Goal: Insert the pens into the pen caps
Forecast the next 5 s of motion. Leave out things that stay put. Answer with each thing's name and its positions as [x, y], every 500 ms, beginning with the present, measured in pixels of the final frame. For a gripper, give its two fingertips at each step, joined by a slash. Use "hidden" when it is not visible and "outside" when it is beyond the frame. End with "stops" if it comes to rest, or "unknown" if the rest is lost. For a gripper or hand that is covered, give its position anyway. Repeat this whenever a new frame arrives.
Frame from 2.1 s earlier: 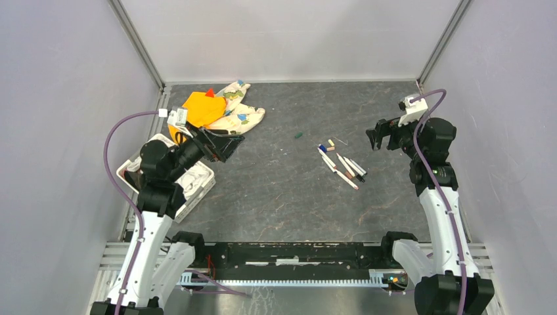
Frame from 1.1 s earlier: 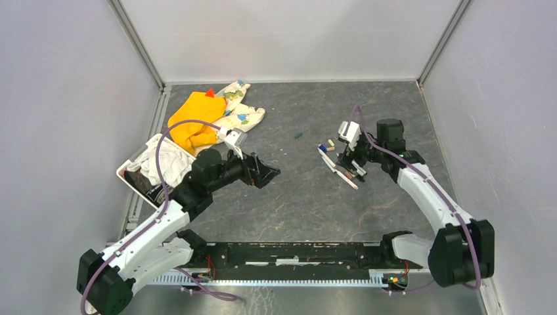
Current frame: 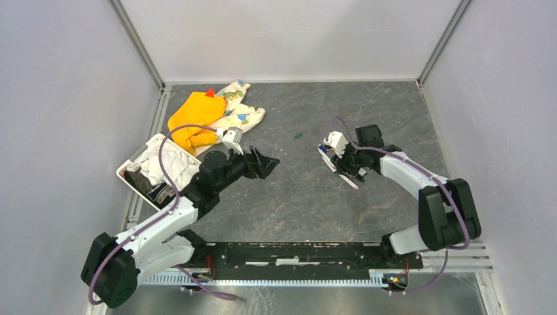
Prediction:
white marker with orange tip: [346, 179] [346, 179] [346, 179] [346, 179] [345, 179] [345, 180] [337, 176] [329, 172] [324, 168] stops
thin white pen: [329, 165] [329, 165] [327, 166] [322, 167] [316, 169] stops
robot's left gripper: [263, 157]/[278, 159] [264, 156]/[279, 159] [265, 155]/[280, 157] [266, 155]/[280, 157] [266, 158]/[281, 159] [269, 165]/[284, 166] [276, 177]/[289, 177] [293, 163]/[303, 165] [312, 158]/[319, 160] [320, 157]/[322, 157] [324, 156]/[324, 156]
robot's right gripper: [338, 172]/[341, 165] [341, 180]/[344, 174] [344, 181]/[347, 177] [345, 183]/[348, 178] [345, 182]/[347, 179] [345, 181]/[346, 180] [343, 177]/[345, 176] [329, 172]/[330, 170] [321, 164]/[321, 163] [321, 167]/[321, 166] [319, 178]/[319, 171]

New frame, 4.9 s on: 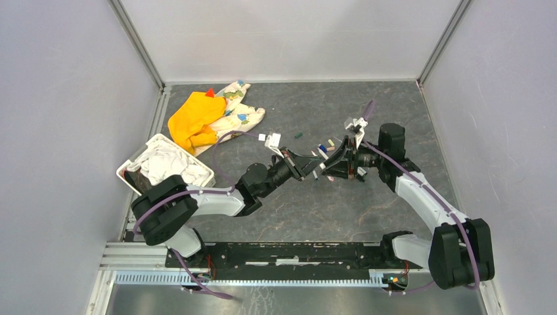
white marker with orange tip: [323, 167] [326, 168] [328, 169] [360, 151] [369, 153] [376, 155] stops
robot's left gripper: [322, 157]/[322, 157] [327, 157]/[327, 157] [325, 157]/[327, 158] [314, 140]/[331, 150] [327, 140]/[339, 150] [330, 144]/[335, 151] [328, 143]/[332, 148] [331, 147]/[333, 150] [332, 148]/[333, 150] [333, 151]/[333, 151] [329, 146]/[329, 146]
robot's right gripper: [321, 173]/[321, 167] [318, 173]/[318, 169] [319, 172]/[319, 171] [357, 151]/[358, 150] [369, 155]/[370, 154] stops

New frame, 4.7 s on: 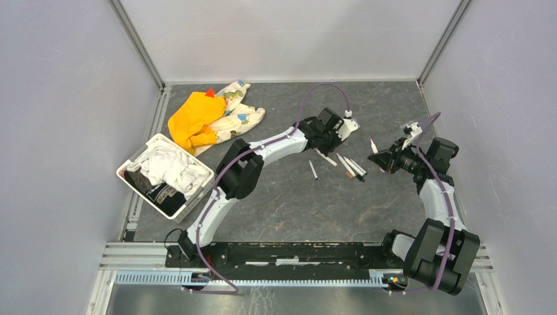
robot's left gripper: [332, 150]/[332, 150] [315, 173]/[315, 173] [288, 204]/[288, 204] [291, 190]/[293, 197] [292, 194]/[292, 194] [283, 205]/[283, 205] [285, 207]/[285, 207] [283, 200]/[283, 200] [282, 194]/[282, 194] [276, 192]/[283, 191] [279, 186]/[292, 183]

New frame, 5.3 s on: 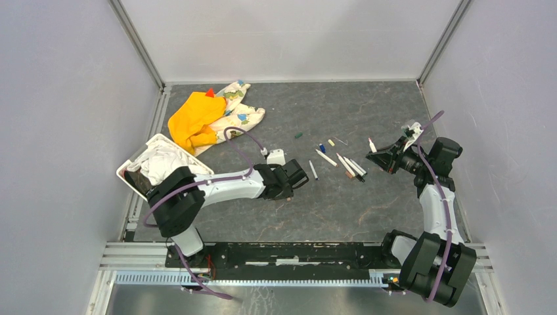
white marker with orange tip: [376, 154] [376, 154] [376, 154] [375, 154] [344, 171] [330, 176] [322, 178] stops
peach pen cap: [287, 196] [287, 196] hidden hidden [294, 181] [301, 163] [308, 161] [313, 160] [314, 161] stops
robot's left gripper: [277, 193]/[286, 191] [282, 194]/[288, 193] [286, 194]/[288, 194] [286, 193]/[287, 193] [292, 177]/[292, 177] [299, 156]/[299, 155] [307, 154]/[307, 154] [310, 153]/[311, 153] [312, 155]/[312, 155] [312, 155]/[313, 155] [316, 158]/[317, 158]
robot's right gripper: [368, 154]/[369, 153] [368, 154]/[369, 153] [368, 154]/[369, 153] [365, 154]/[366, 153] [334, 173]/[335, 172] [321, 178]/[322, 177] [314, 183]/[314, 182] stops

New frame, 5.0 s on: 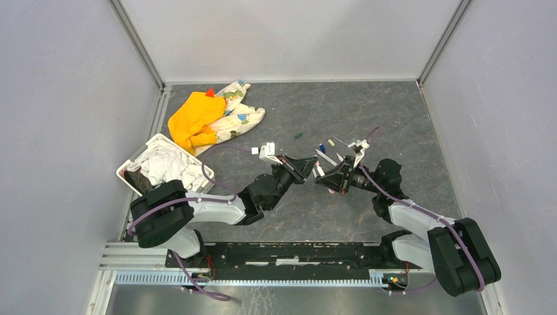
peach pen cap: [317, 163] [317, 161] [317, 160] [318, 159] [318, 159] [319, 161] [320, 163] [321, 166] [317, 158] [324, 159] [330, 165]
robot's left gripper: [316, 158]/[317, 157] [315, 162]/[316, 162] [326, 169]/[326, 169] [301, 164]/[317, 165] [299, 157]/[313, 162] [314, 156]/[322, 158] [320, 154]/[321, 154] [325, 156]/[325, 156] [322, 146]/[322, 146] [324, 153]/[324, 153] [333, 166]/[334, 167]

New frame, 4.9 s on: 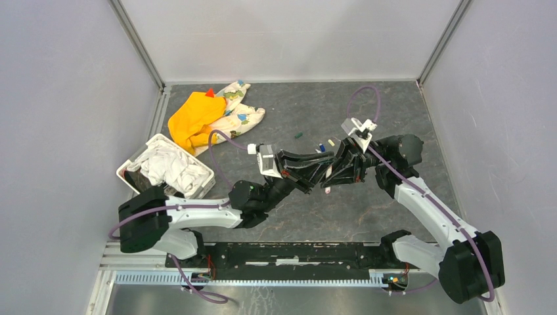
white marker with orange tip: [329, 177] [319, 186] [313, 188] [313, 178] [314, 176] [314, 176] [313, 178] [313, 178] [314, 176] stops
peach pen cap: [330, 165] hidden hidden [315, 168] [315, 166] [315, 166] [314, 166] [313, 166] [314, 162] stops
robot's left gripper: [338, 161]/[339, 162] [324, 161]/[325, 162] [323, 183]/[323, 184] [304, 188]/[313, 196] [289, 180]/[305, 193] [303, 165]/[311, 176] [315, 159]/[320, 165] [317, 164]/[317, 164] [319, 164]/[319, 164] [310, 153]/[316, 158] [313, 160]/[318, 164]
robot's right gripper: [320, 181]/[318, 179] [317, 177]/[317, 176] [308, 199]/[308, 197] [308, 181]/[308, 179] [309, 176]/[310, 174] [310, 179]/[310, 178] [309, 181]/[309, 180] [309, 181]/[309, 180] [311, 181]/[311, 179] [310, 176]/[310, 175] [310, 175]/[310, 174]

